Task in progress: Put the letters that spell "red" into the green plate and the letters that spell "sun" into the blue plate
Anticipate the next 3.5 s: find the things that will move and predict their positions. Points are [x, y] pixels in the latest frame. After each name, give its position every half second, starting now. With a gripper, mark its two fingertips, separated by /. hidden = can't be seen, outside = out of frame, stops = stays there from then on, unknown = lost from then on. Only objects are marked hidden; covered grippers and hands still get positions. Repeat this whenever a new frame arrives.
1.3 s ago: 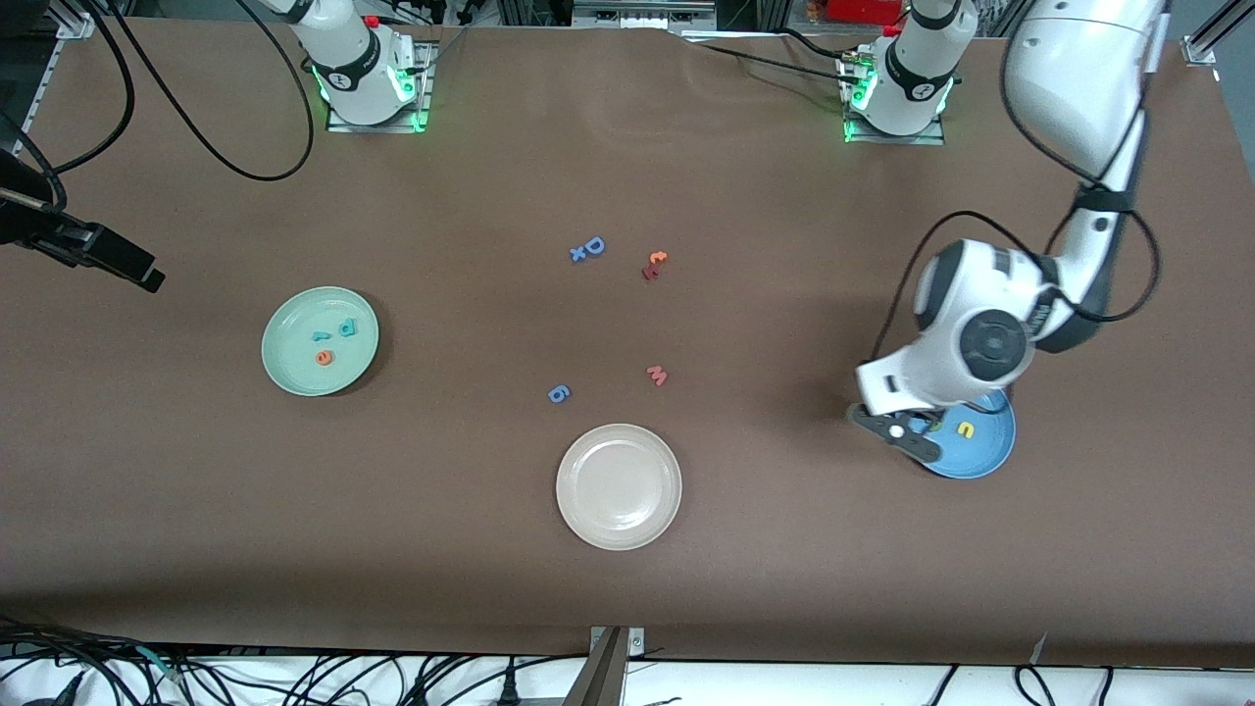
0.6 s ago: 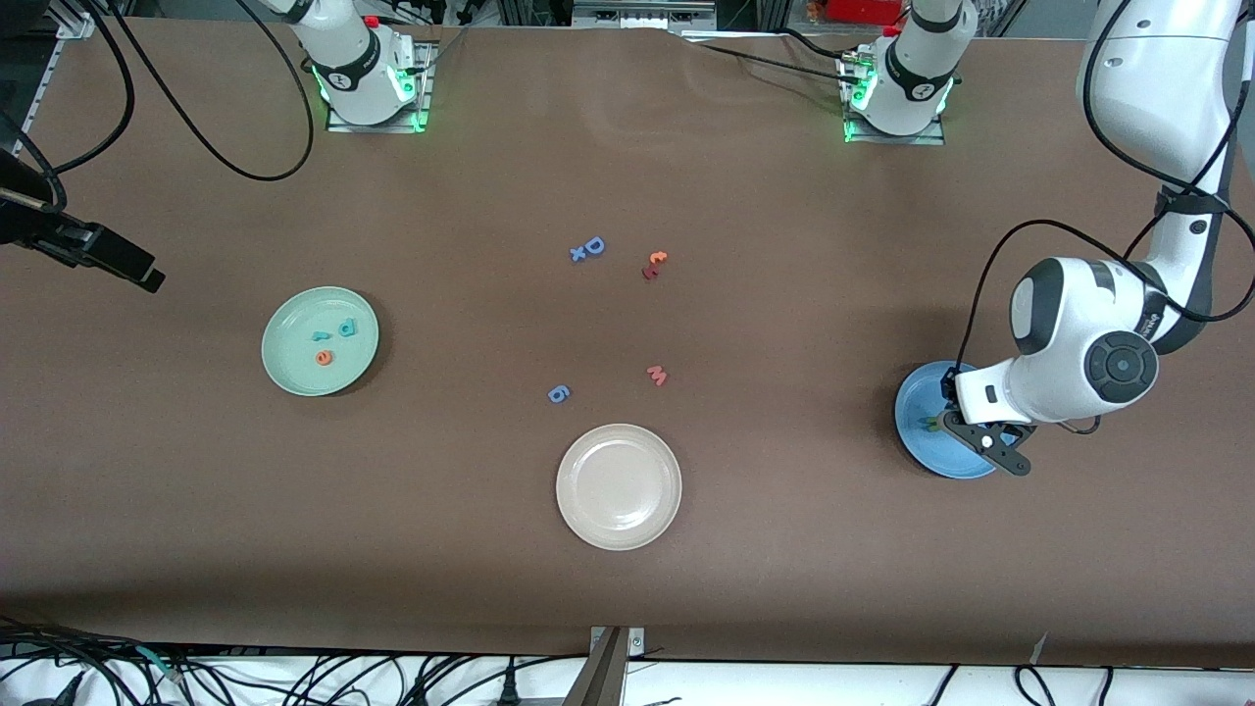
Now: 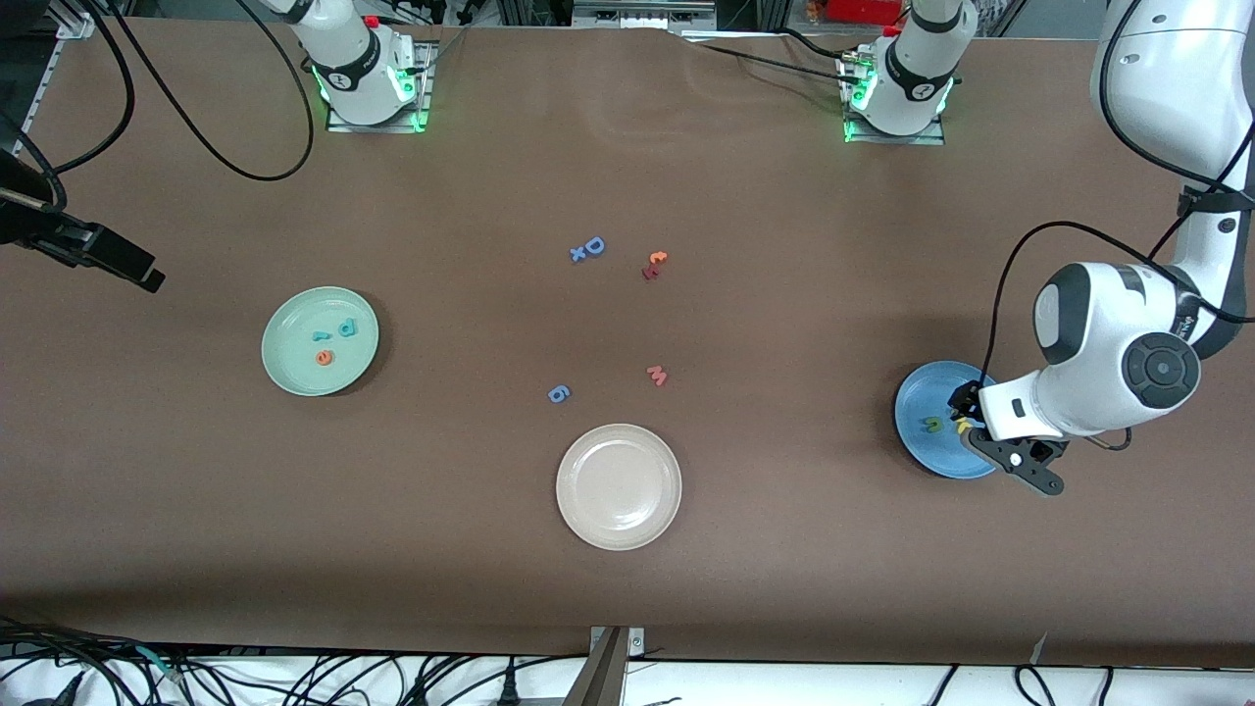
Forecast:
robot's left gripper: [955, 415]/[999, 443] [975, 403]/[1036, 426] [1015, 382]/[1087, 394] [1070, 312]/[1155, 321] [1052, 273]/[1131, 283] [1046, 261]/[1124, 271] stops

